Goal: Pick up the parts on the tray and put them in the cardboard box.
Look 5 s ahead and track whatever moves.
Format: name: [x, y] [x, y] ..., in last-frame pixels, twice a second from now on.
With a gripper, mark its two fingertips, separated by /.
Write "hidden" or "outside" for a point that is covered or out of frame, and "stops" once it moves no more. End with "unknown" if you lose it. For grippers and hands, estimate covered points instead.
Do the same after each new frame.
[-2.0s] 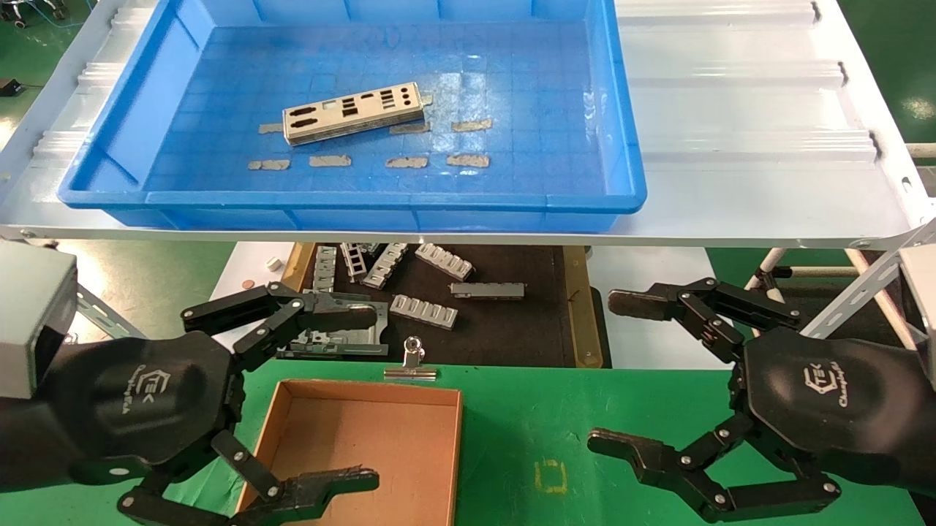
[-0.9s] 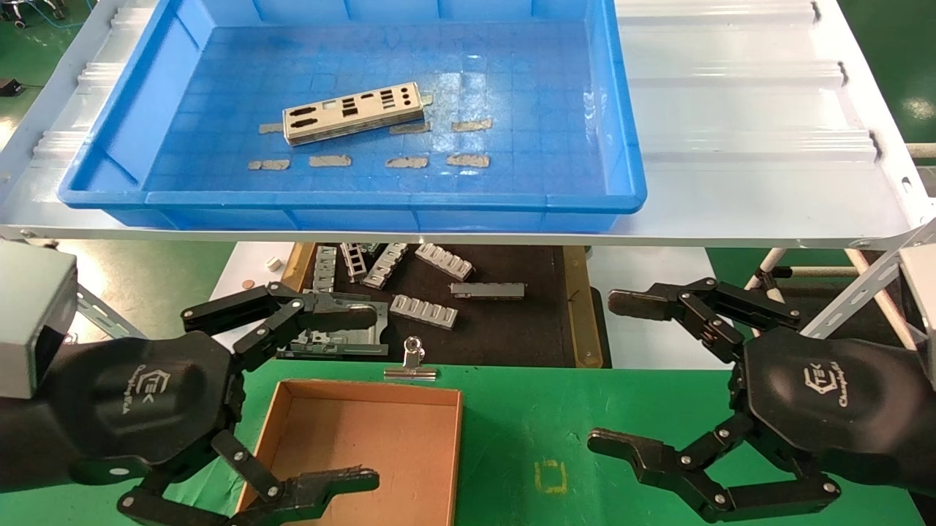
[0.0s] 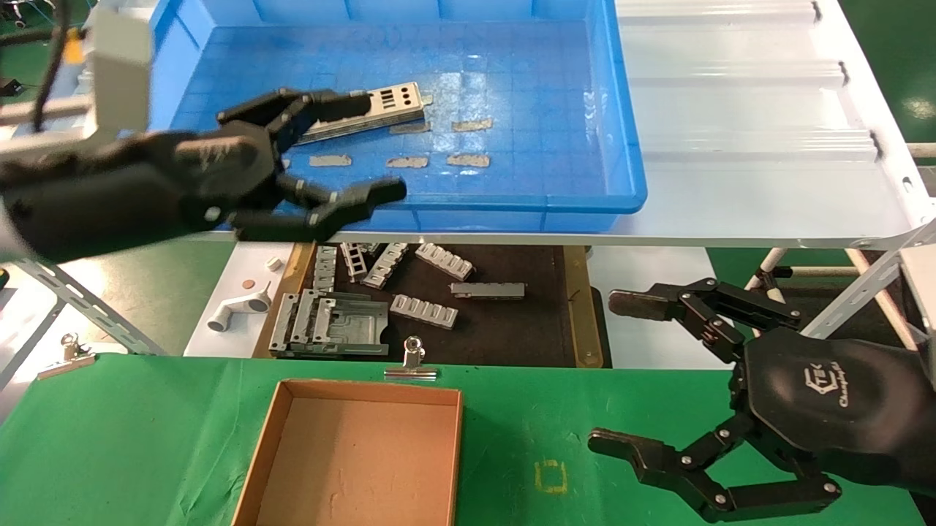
left gripper: [369, 102]/[404, 188] [335, 64]/[386, 118] [344, 61]/[393, 120] [341, 61]/[390, 119] [350, 69]/[388, 114] [364, 83]/[384, 104] [371, 88]/[379, 97] [362, 75]/[369, 82] [348, 72]/[369, 89] [337, 74]/[376, 106] [337, 77]/[376, 110]
right gripper: [610, 301]/[591, 440] [604, 304]/[585, 431] [588, 321]/[573, 400] [578, 345]/[573, 374] [576, 354]/[575, 362] stops

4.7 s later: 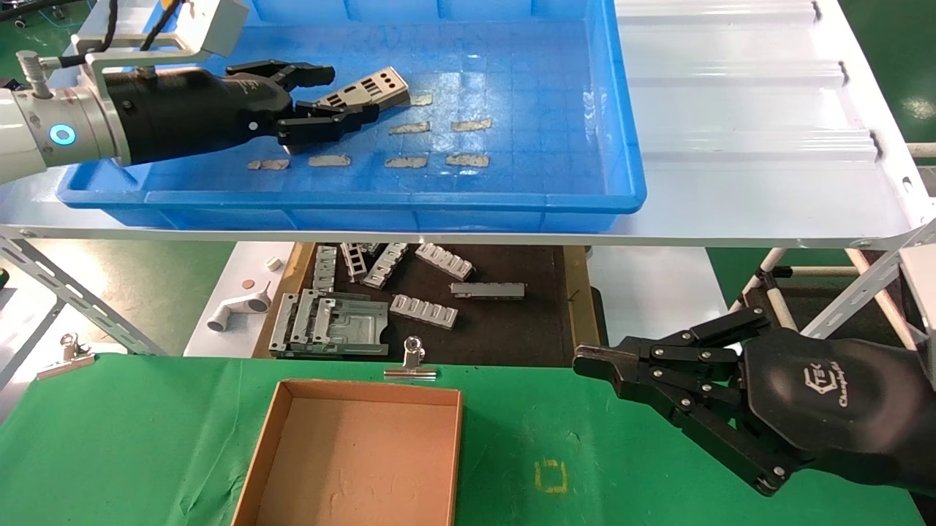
silver metal I/O shield plate: [339, 110] [343, 109] [345, 104] [341, 80] [348, 96] [348, 249] [357, 464] [368, 443] stops
left gripper: [332, 73]/[377, 111] [341, 80]/[375, 109] [347, 81]/[372, 103] [344, 59]/[369, 85] [356, 71]/[371, 111] [369, 219]/[371, 275] [381, 439]/[372, 492] [388, 425]/[384, 466] [386, 426]/[381, 469] [383, 414]/[377, 478] [389, 394]/[385, 477]

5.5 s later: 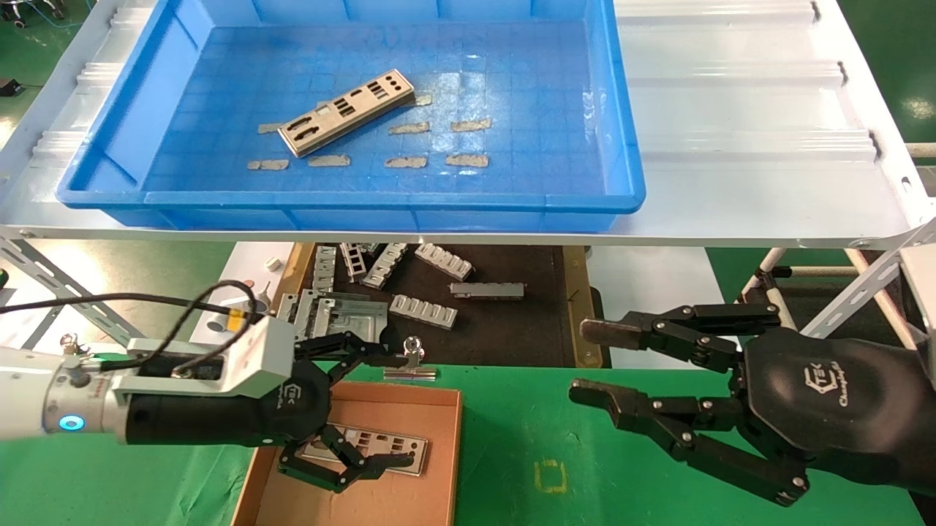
left gripper: [407, 359]/[412, 459] [400, 326]/[409, 446] [383, 311]/[389, 463] [374, 318]/[373, 488] [375, 316]/[375, 481] stops
right gripper: [582, 330]/[572, 390] [598, 309]/[580, 422] [608, 302]/[588, 437] stops

